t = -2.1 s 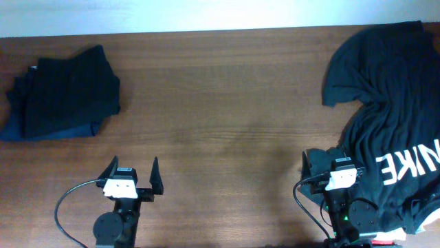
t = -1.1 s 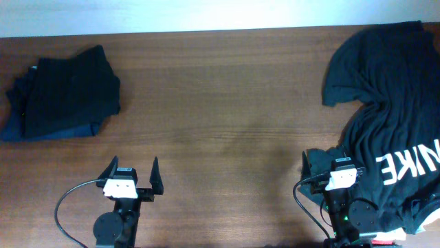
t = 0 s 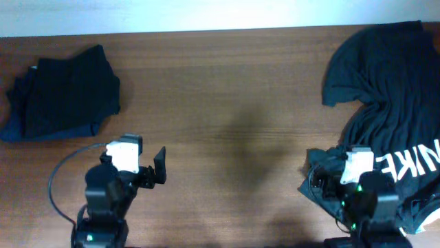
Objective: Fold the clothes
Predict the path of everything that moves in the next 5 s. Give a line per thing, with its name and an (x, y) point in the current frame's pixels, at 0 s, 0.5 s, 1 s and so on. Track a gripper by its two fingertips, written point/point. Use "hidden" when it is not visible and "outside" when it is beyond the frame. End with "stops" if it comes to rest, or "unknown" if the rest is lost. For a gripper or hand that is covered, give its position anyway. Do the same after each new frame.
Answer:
dark green Nike T-shirt: (390, 127) (388, 119) (386, 110) (379, 104) (355, 109) (331, 114) (294, 114) (247, 111) (210, 108) (208, 109) (206, 111)
robot's left gripper: (127, 146)/(163, 150) (132, 144)/(167, 148) (132, 143)/(167, 148) (132, 140)/(167, 145) (132, 140)/(167, 145) (170, 154)/(197, 156) (228, 157)/(228, 157) (107, 89)/(130, 78) (176, 167)/(202, 155) (153, 167)/(153, 167) (141, 199)/(169, 181)
robot's right gripper: (314, 162)/(352, 161) (327, 162)/(361, 175) (316, 171)/(319, 172) (345, 103)/(345, 103) (244, 127)/(254, 116) (298, 115)/(334, 117) (300, 118)/(336, 120) (309, 121)/(346, 124) stops

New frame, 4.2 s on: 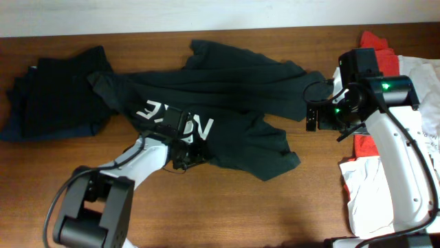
dark green Nike T-shirt: (210, 108) (208, 110) (205, 112) (205, 112) (202, 120) (201, 122) (211, 110) (224, 94) (229, 84) (231, 83) (234, 93)
robot's left gripper: (201, 162)/(209, 159) (115, 163)/(133, 149) (152, 199)/(179, 182) (191, 172)/(191, 172) (118, 185)/(118, 185) (118, 185)/(118, 185) (123, 172)/(123, 172) (68, 70)/(68, 70) (84, 37)/(84, 37) outside (138, 107)/(138, 107)
robot's right gripper: (309, 123)/(346, 126) (310, 124)/(347, 126) (309, 124)/(346, 127) (309, 124)/(346, 127) (297, 129)/(324, 132) (292, 140)/(313, 147) (307, 140)/(307, 140) (373, 71)/(374, 71) (389, 39)/(390, 39) outside (350, 119)/(350, 119)

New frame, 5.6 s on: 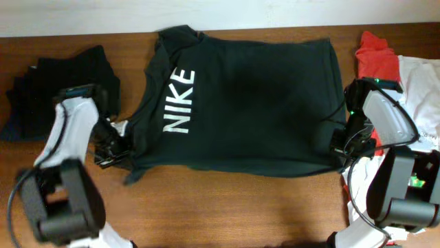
dark green Nike T-shirt: (237, 105) (231, 103) (227, 101) (227, 101) (225, 105) (223, 109) (223, 109) (222, 109) (224, 114) (225, 122) (226, 126)
robot's left gripper: (136, 170)/(136, 170) (124, 163)/(124, 163) (137, 111)/(137, 111) (128, 126)/(147, 115) (116, 154)/(137, 145) (107, 172)/(132, 158) (107, 165)/(126, 154) (108, 167)/(127, 156) (108, 167)/(127, 156) (116, 178)/(125, 174) (116, 107)/(148, 101)
robot's right gripper: (343, 168)/(343, 168) (349, 165)/(349, 165) (339, 112)/(341, 113) (329, 130)/(340, 135) (343, 152)/(344, 152) (344, 154)/(348, 156) (346, 155)/(346, 155) (330, 147)/(347, 154) (329, 150)/(333, 151) (344, 159)/(347, 161) (334, 129)/(350, 135)

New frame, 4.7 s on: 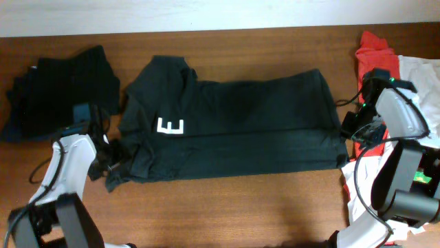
dark green Nike T-shirt: (226, 126) (226, 126) (226, 126) (226, 127) (226, 127) (226, 129) (226, 130) (224, 138) (223, 146) (221, 153) (221, 153)
robot's left gripper: (105, 173)/(126, 161) (125, 81)/(156, 79) (136, 63)/(163, 64) (162, 69)/(162, 69) (154, 83)/(154, 83) (154, 88)/(154, 88) (157, 91)/(157, 91) (133, 119)/(133, 119) (132, 149)/(132, 149) (121, 164)/(147, 157) (129, 146)/(157, 140)
robot's right gripper: (345, 140)/(359, 146) (331, 129)/(348, 136) (330, 129)/(348, 137) (329, 120)/(351, 129) (316, 79)/(336, 84) (303, 69)/(319, 72) (323, 88)/(324, 88) (334, 122)/(336, 122) (339, 132)/(344, 133) (334, 135)/(353, 136) (333, 132)/(357, 135)

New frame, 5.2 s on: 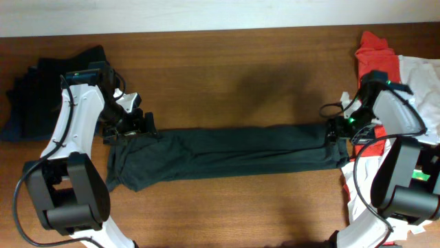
dark green Nike T-shirt: (221, 153) (217, 153) (210, 154) (201, 154) (201, 154) (201, 154) (204, 154) (211, 152) (219, 150) (225, 148) (226, 147)
robot's left gripper: (129, 144)/(157, 138) (129, 143)/(157, 136) (128, 142)/(158, 136) (128, 142)/(158, 136) (127, 143)/(157, 136) (120, 156)/(151, 154) (148, 154)/(149, 154) (135, 124)/(135, 124) (214, 132)/(214, 132) (234, 136)/(246, 140) (222, 109)/(231, 107)
robot's right gripper: (326, 142)/(351, 143) (333, 150)/(334, 150) (304, 134)/(305, 134) (242, 149)/(254, 143) (244, 155)/(266, 145) (291, 144)/(321, 144) (293, 146)/(323, 145) (314, 143)/(346, 145) (315, 143)/(346, 146) (315, 143)/(346, 146) (290, 142)/(318, 145)

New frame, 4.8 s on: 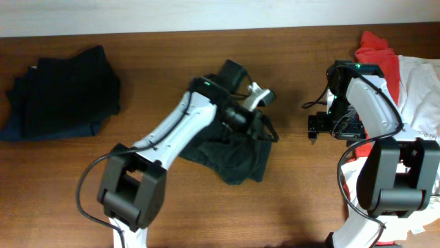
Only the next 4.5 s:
robot's left gripper: (268, 137)/(277, 138) (160, 116)/(175, 111) (142, 116)/(158, 110) (141, 118)/(158, 111) (140, 120)/(159, 113) (177, 107)/(197, 108) (192, 130)/(211, 133) (182, 155)/(201, 156) (194, 109)/(212, 113) (179, 158)/(196, 159)
robot's right gripper: (313, 143)/(345, 146) (239, 146)/(261, 144) (190, 153)/(215, 144) (218, 158)/(219, 158) (267, 167)/(279, 164) (240, 147)/(251, 146) (264, 168)/(276, 166) (285, 139)/(302, 139) (247, 157)/(263, 157) (259, 148)/(279, 143)

